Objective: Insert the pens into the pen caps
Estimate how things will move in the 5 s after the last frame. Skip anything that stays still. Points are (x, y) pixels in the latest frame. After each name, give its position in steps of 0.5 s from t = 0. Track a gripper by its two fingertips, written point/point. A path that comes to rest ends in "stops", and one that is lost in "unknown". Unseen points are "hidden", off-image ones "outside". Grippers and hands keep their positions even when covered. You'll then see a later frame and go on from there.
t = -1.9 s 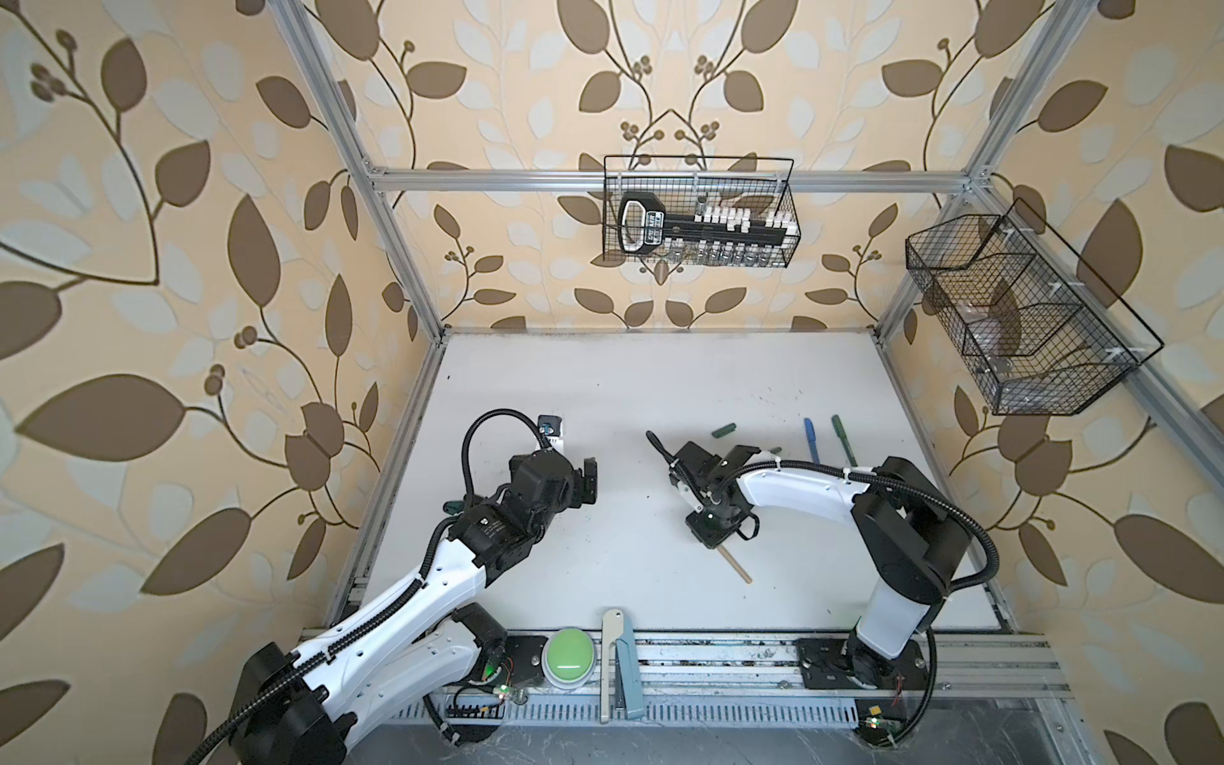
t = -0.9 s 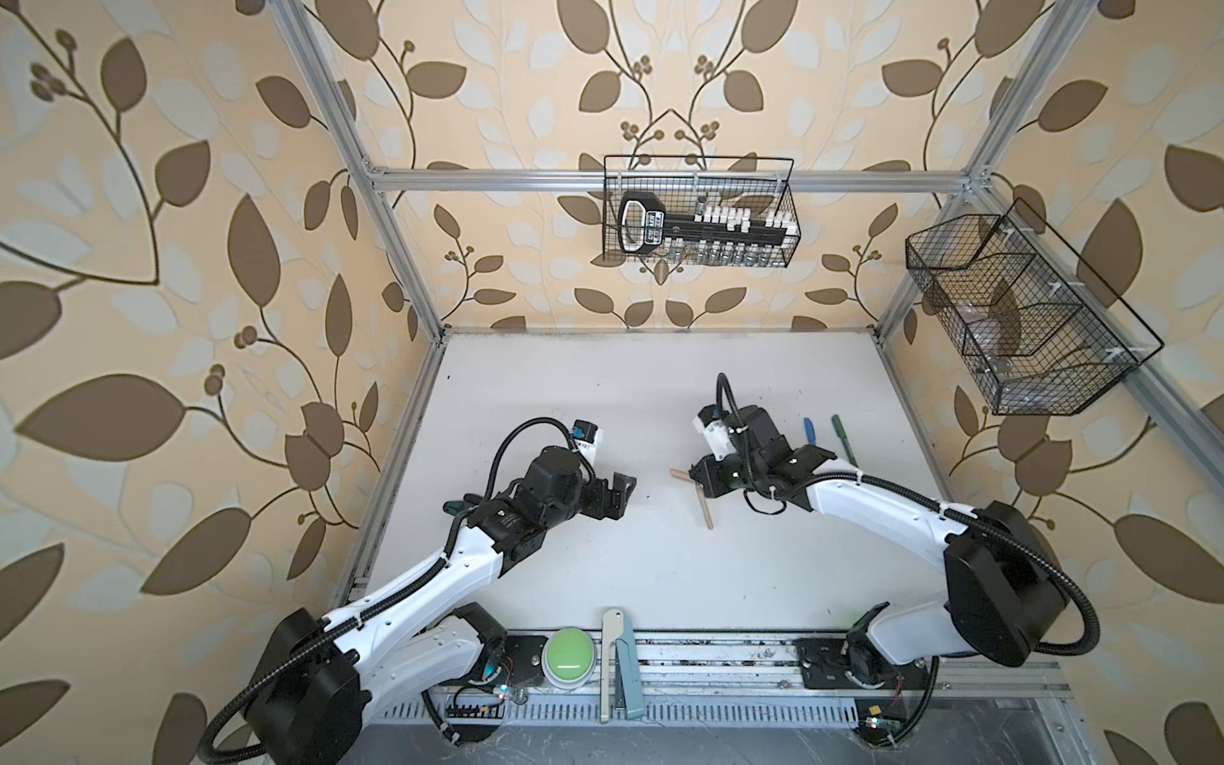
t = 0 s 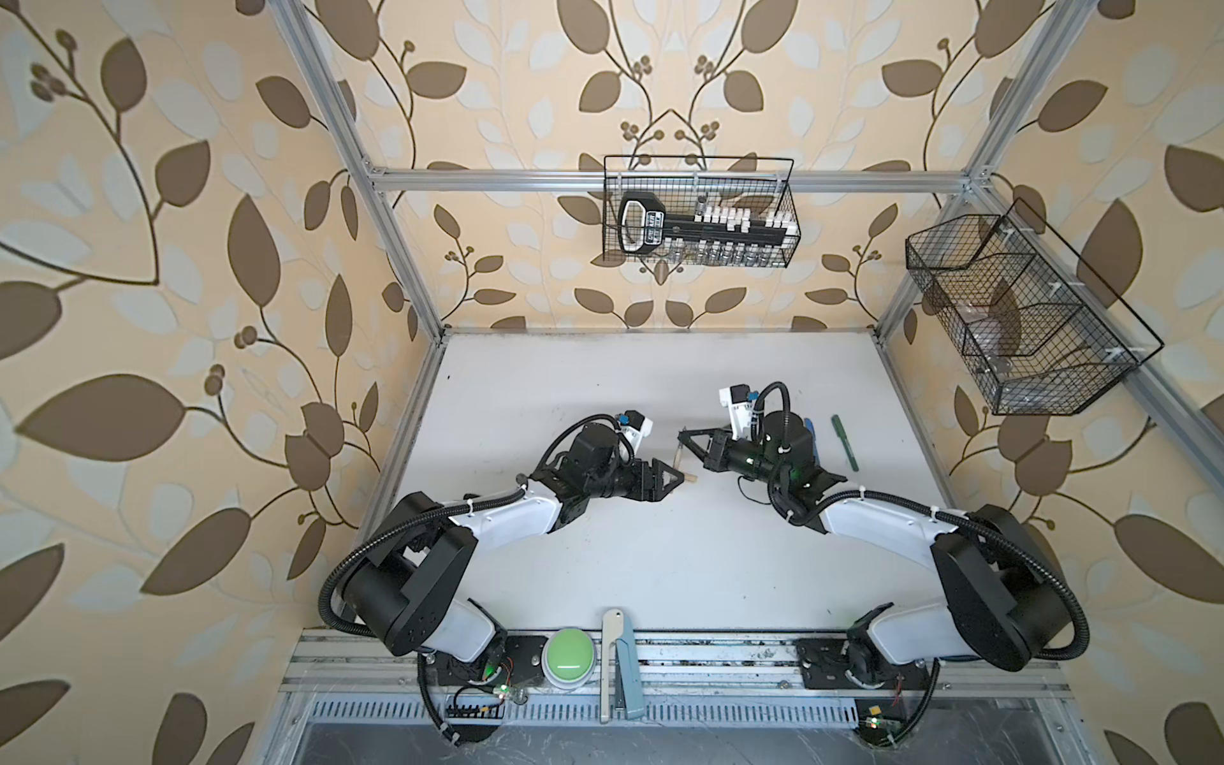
beige pen: (677, 461) (674, 459) (671, 459) (662, 454) (639, 442) (616, 451) stops
left gripper: (685, 476)/(664, 495) (685, 473)/(670, 484) (685, 476)/(677, 482) (673, 471)/(668, 477) (647, 458)/(641, 465) (627, 465)/(622, 472) stops
right gripper: (679, 434)/(681, 440) (674, 432)/(676, 438) (673, 434)/(675, 440) (682, 434)/(682, 444) (692, 458)/(696, 470) (664, 452)/(671, 464) (664, 465)/(673, 477) (664, 478)/(674, 490) (666, 492)/(677, 502) (677, 490)/(689, 500) (684, 478)/(699, 485)

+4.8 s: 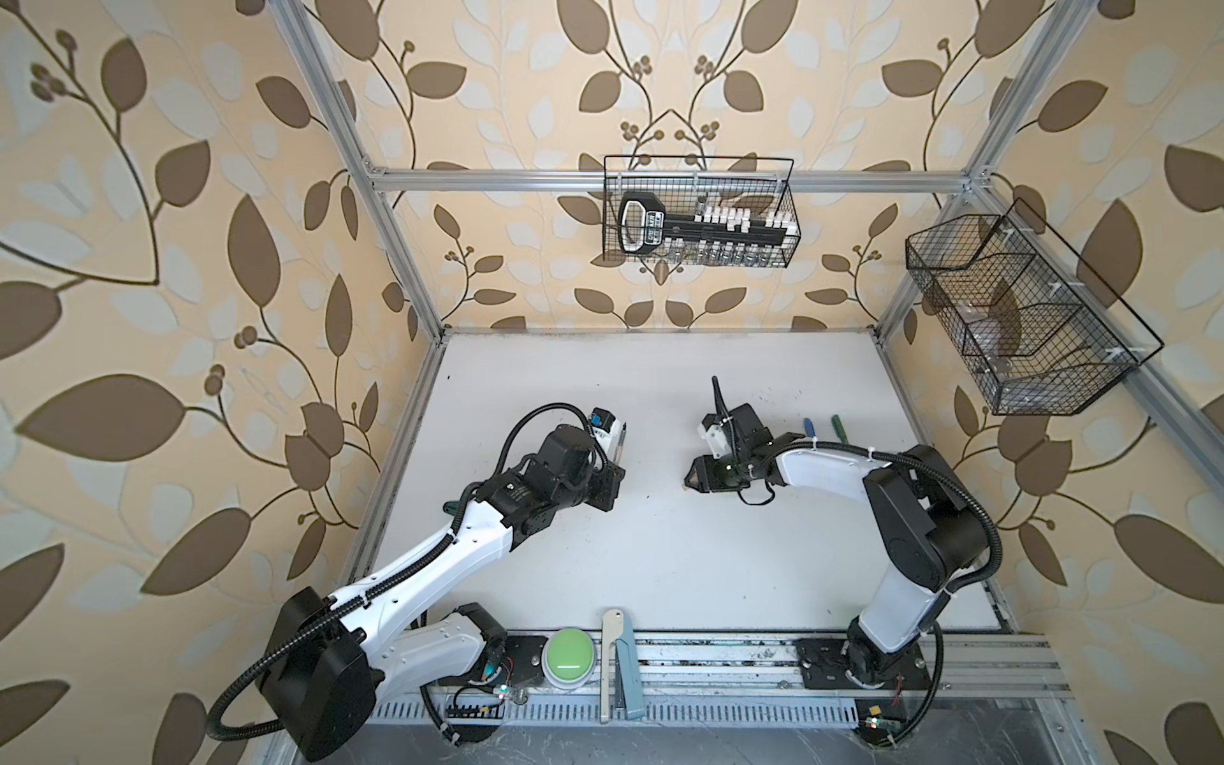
beige pen: (616, 453) (616, 453) (616, 454) (617, 455) (622, 454) (637, 459) (656, 461) (656, 448) (652, 441) stops
beige pen cap: (690, 480) (690, 480) (690, 480) (691, 479) (692, 478) (706, 464) (710, 421) (698, 396) (679, 385) (663, 385) (656, 388)
left gripper: (625, 469)/(620, 476) (624, 469)/(618, 476) (623, 469)/(617, 476) (623, 469)/(617, 477) (628, 469)/(622, 477) (643, 472)/(639, 479) (665, 469)/(659, 475) (668, 453)/(664, 460) (665, 444)/(661, 452) stops
right gripper: (685, 480)/(698, 490) (683, 475)/(699, 480) (682, 476)/(700, 476) (684, 482)/(699, 478) (688, 483)/(698, 479) (699, 464)/(707, 468) (702, 421)/(707, 426) (693, 395)/(694, 402) (675, 385)/(675, 392) (659, 387)/(659, 392) (650, 390)/(652, 396)

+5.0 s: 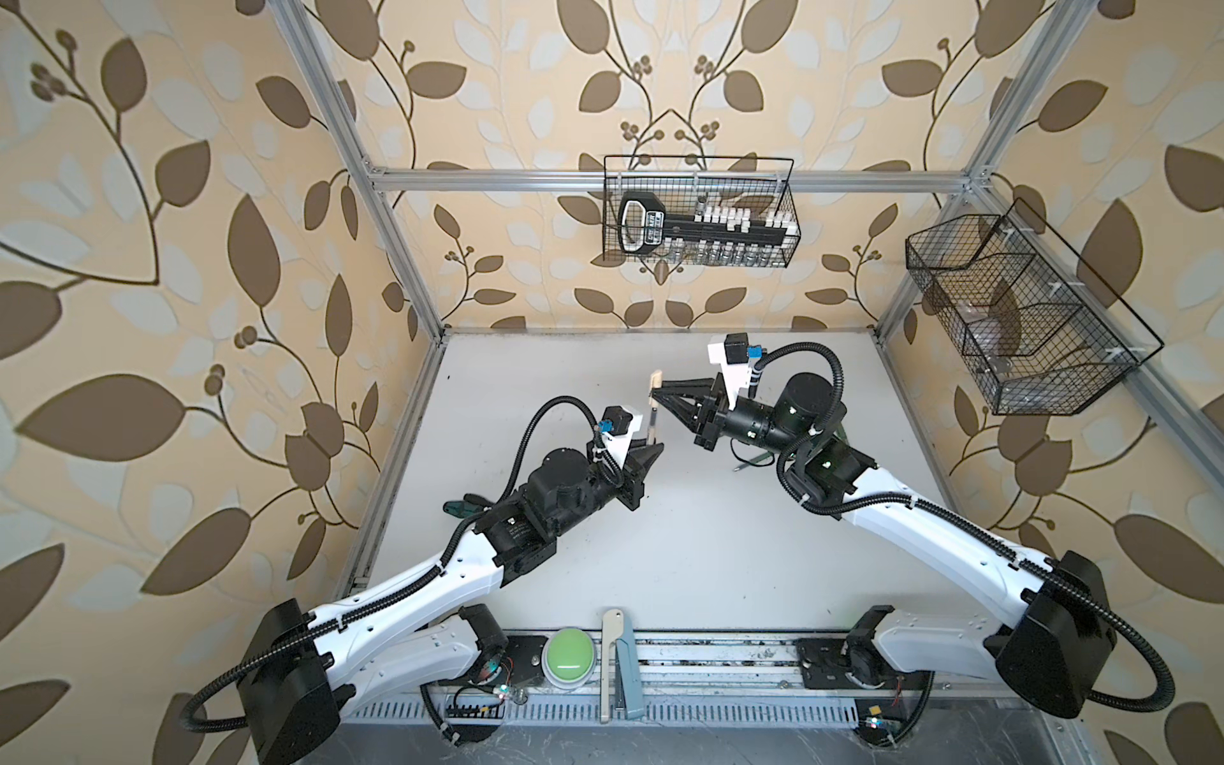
right gripper: (650, 390)/(652, 396) (647, 393)/(649, 399) (645, 396)/(646, 402) (646, 397)/(646, 403) (646, 396)/(646, 402) (651, 396)/(651, 402) (656, 399)/(656, 405) (657, 403)/(656, 410) (667, 405)/(664, 416) (677, 400)/(669, 417) (674, 384)/(664, 404)

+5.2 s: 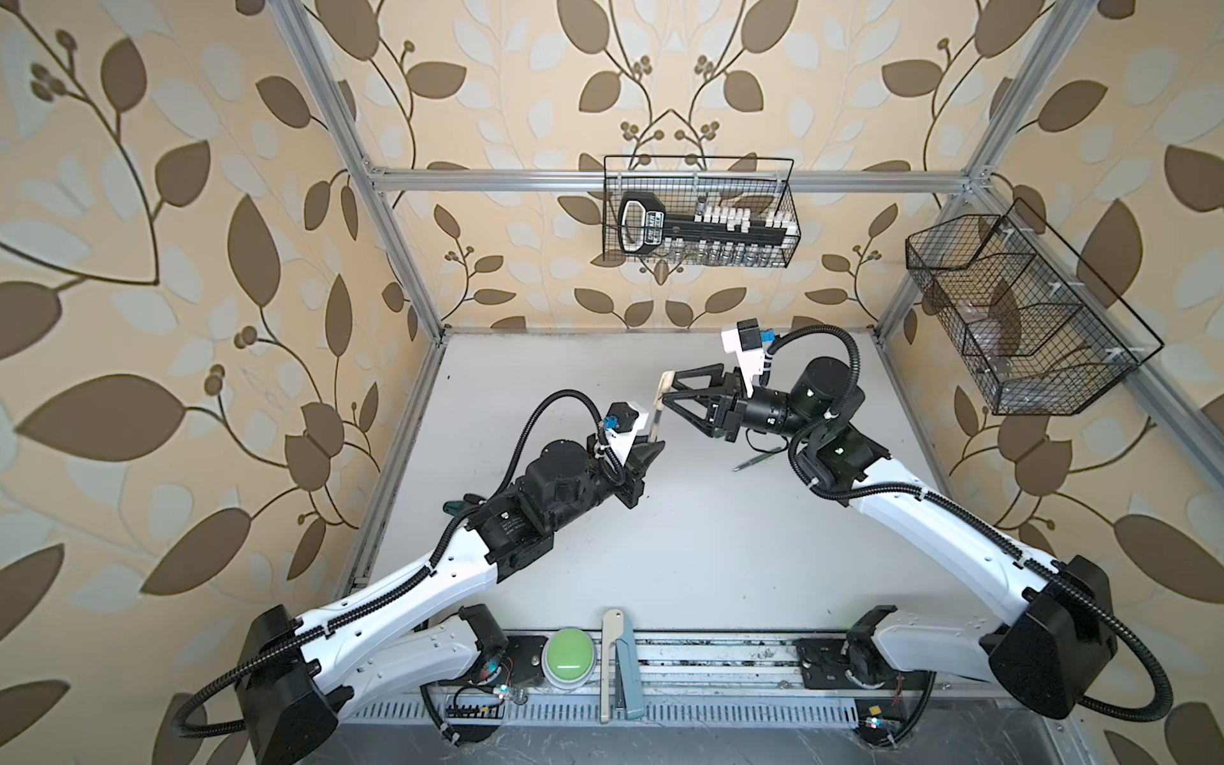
beige pen: (652, 434) (652, 434) (652, 434) (654, 436) (653, 436) (669, 450) (674, 459) (675, 458) (677, 453) (672, 436) (665, 411)
beige pen cap: (664, 390) (664, 390) (662, 392) (662, 398) (659, 406) (679, 420) (685, 428) (685, 427) (688, 423) (682, 405) (672, 380)
left gripper: (665, 440)/(662, 448) (665, 440)/(662, 448) (665, 440)/(662, 448) (665, 441)/(662, 449) (664, 440)/(660, 448) (680, 457)/(675, 464) (685, 467)/(679, 474) (687, 466)/(681, 473) (688, 461)/(682, 469) (685, 443)/(679, 451) (678, 416)/(673, 424)
right gripper: (671, 377)/(662, 396) (666, 372)/(659, 388) (662, 379)/(658, 388) (660, 390)/(656, 396) (666, 398)/(658, 418) (690, 398)/(682, 417) (692, 398)/(687, 411) (690, 398)/(687, 411) (689, 401)/(687, 411) (691, 406)/(688, 416) (695, 413)/(691, 424)

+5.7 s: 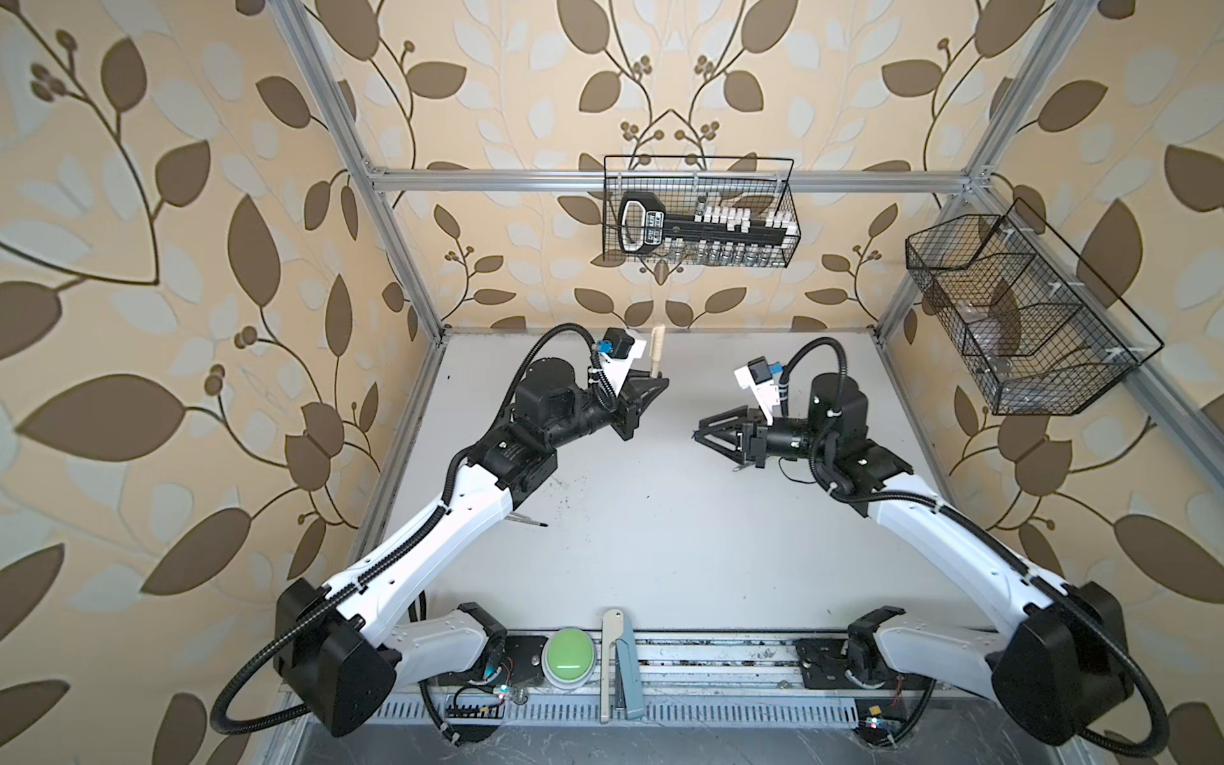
beige pen: (654, 375) (656, 426) (666, 435) (676, 436) (728, 416) (793, 406) (792, 447) stops
beige pen cap: (658, 344) (658, 395) (668, 404) (679, 406) (735, 387) (801, 356) hidden hidden hidden hidden hidden
left gripper: (669, 379)/(664, 386) (671, 435)/(666, 442) (680, 447)/(678, 454) (685, 452)/(681, 462) (669, 450)/(660, 474) (623, 440)/(617, 482) (610, 447)/(607, 488) (610, 448)/(607, 488) (604, 446)/(603, 486) (602, 448)/(598, 492) (600, 451)/(595, 499)
right gripper: (700, 423)/(694, 436) (705, 402)/(697, 419) (677, 413)/(671, 427) (677, 418)/(672, 425) (727, 401)/(727, 406) (788, 393)/(796, 398) (785, 433)/(796, 434) (781, 440)/(796, 441) (780, 434)/(797, 437) (763, 429)/(780, 440) (741, 428)/(758, 446)

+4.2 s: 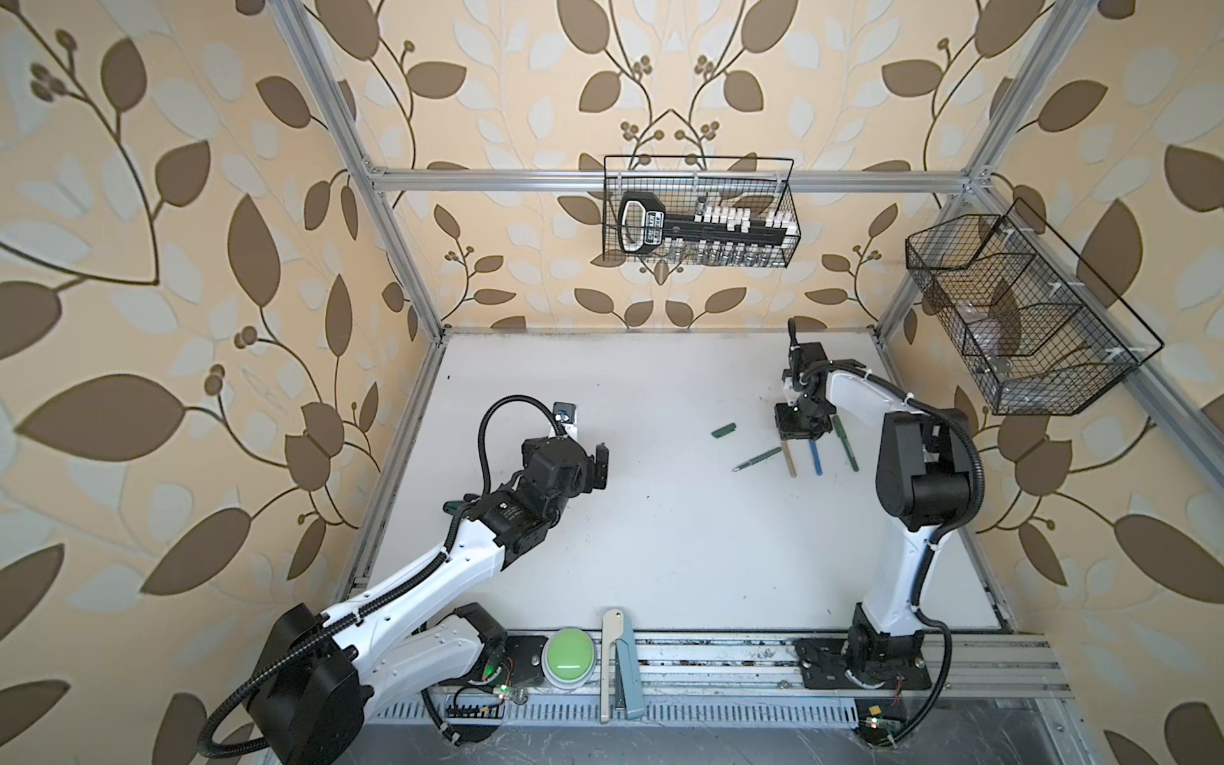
right gripper: (780, 432)/(798, 436) (754, 427)/(771, 441) (740, 434)/(757, 451) (736, 450)/(752, 465) (733, 467)/(748, 479) (729, 455)/(744, 466) (734, 452)/(748, 459) (731, 455)/(746, 457) (734, 448)/(749, 450) (734, 435)/(748, 439) (732, 448)/(746, 451)

